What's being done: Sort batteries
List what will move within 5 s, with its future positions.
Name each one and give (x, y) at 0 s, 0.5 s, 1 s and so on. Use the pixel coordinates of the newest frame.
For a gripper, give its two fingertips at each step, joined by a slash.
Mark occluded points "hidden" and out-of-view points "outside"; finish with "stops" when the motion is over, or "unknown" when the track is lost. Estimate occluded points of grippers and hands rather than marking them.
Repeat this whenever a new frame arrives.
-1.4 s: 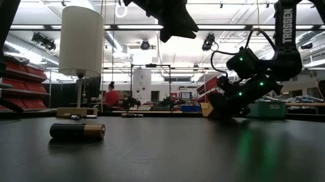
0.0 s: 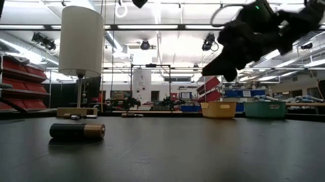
left gripper: (140, 8)/(142, 6) (136, 16)/(138, 14) (132, 24)/(134, 22) (128, 33)/(132, 31) (127, 45)/(133, 41) (126, 73)/(130, 70) (138, 93)/(146, 90) (145, 104)/(155, 103) (141, 109)/(151, 108) (139, 113)/(150, 112) (140, 115)/(151, 113)
right gripper: (202, 73)/(203, 75) (206, 82)/(209, 84) (210, 92)/(216, 93) (198, 89)/(205, 92) (162, 69)/(166, 75) (162, 60)/(166, 65) (175, 42)/(177, 47) (178, 35)/(179, 41) (177, 33)/(179, 40) stops

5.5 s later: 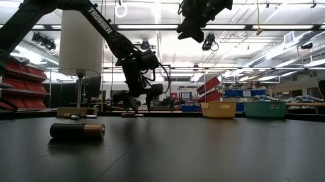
black and silver battery: (139, 116) (136, 116) (134, 116) (137, 116) (141, 116) (145, 116) (149, 117) (154, 117) (157, 117) stops
small dark battery: (140, 115) (142, 115) (144, 115) (143, 115) (143, 115) (144, 115) (146, 115) (148, 115) (148, 115) (147, 115) (143, 115)
left gripper: (138, 113)/(150, 112) (138, 114)/(149, 113) (140, 115)/(150, 114) (139, 115)/(148, 115) (138, 116)/(143, 115) (137, 115)/(140, 114) (142, 108)/(148, 107) (144, 107)/(153, 105) (141, 112)/(152, 111) (140, 115)/(150, 114) (138, 116)/(146, 116)
right gripper: (177, 32)/(178, 38) (175, 30)/(176, 37) (175, 30)/(176, 36) (175, 29)/(176, 36) (175, 29)/(175, 35) (174, 27)/(175, 34) (174, 25)/(175, 32) (173, 24)/(174, 31) stops

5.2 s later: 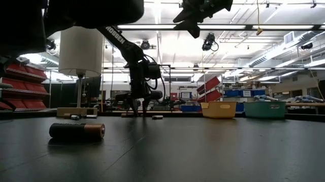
small dark battery: (142, 115) (142, 115) (142, 116) (143, 116) (146, 116) (161, 116) (179, 117) (198, 117) (217, 118) (237, 118) (252, 118)
left gripper: (137, 116)/(144, 116) (139, 116)/(144, 116) (140, 116)/(143, 116) (141, 116)/(144, 116) (142, 117)/(145, 117) (149, 111)/(151, 111) (157, 103)/(160, 103) (170, 84)/(172, 83) (182, 65)/(185, 64) (195, 46)/(198, 44) (166, 38)/(168, 36)
right gripper: (173, 21)/(173, 29) (173, 21)/(173, 29) (173, 22)/(174, 29) (173, 22)/(174, 29) (173, 22)/(174, 29) (187, 31)/(189, 35) (204, 42)/(209, 43) (215, 64)/(223, 66) (226, 85)/(236, 88) (237, 107)/(250, 111) (243, 119)/(255, 119)

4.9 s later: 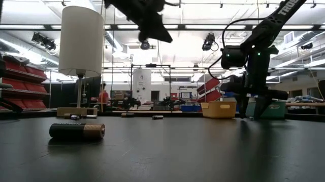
left gripper: (170, 42)/(172, 40) (151, 20)/(153, 18) (146, 18)/(148, 16) (147, 18)/(149, 15) (148, 15)/(150, 12) (147, 17)/(149, 15) (143, 23)/(146, 20) (144, 21)/(147, 17) (140, 21)/(143, 17) (139, 26)/(141, 23) (149, 66)/(152, 64)
right gripper: (242, 118)/(255, 119) (250, 120)/(254, 120) (251, 120)/(255, 119) (244, 102)/(246, 101) (259, 91)/(261, 90) (257, 92)/(262, 92) (224, 67)/(226, 68) (178, 76)/(179, 78) (160, 99)/(162, 101) (163, 101)/(165, 102) (188, 79)/(190, 81)

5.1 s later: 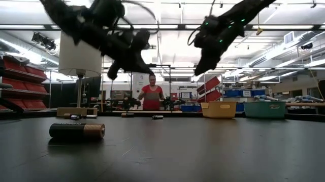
black and silver battery: (157, 117) (157, 117) (157, 117) hidden hidden hidden hidden hidden (221, 39) stops
left gripper: (152, 75)/(154, 74) (152, 103)/(160, 99) (153, 113)/(161, 112) (156, 116)/(162, 116) (164, 109)/(168, 108) (192, 83)/(195, 80) (220, 57)/(221, 53) (236, 69)/(237, 65) (226, 40)/(226, 36) stops
right gripper: (194, 74)/(196, 76) (197, 66)/(199, 69) (195, 62)/(197, 66) (194, 58)/(196, 63) (200, 58)/(202, 63) (220, 67)/(224, 71) (240, 77)/(246, 80) (248, 65)/(254, 68) (236, 50)/(238, 56) (227, 33)/(228, 38) (222, 36)/(225, 39)

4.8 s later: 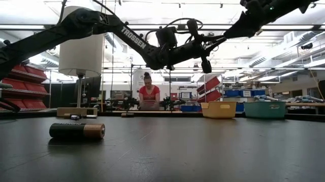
black and silver battery: (221, 39) (220, 41) (218, 43) (217, 45) (217, 45) stops
left gripper: (227, 39)/(225, 35) (227, 41)/(226, 37) (227, 43)/(226, 39) (227, 44)/(226, 40) (227, 44)/(226, 40) (227, 44)/(226, 40) (227, 45)/(226, 39) stops
right gripper: (223, 34)/(225, 38) (221, 37)/(223, 41) (219, 40)/(221, 43) (217, 43)/(219, 45) stops

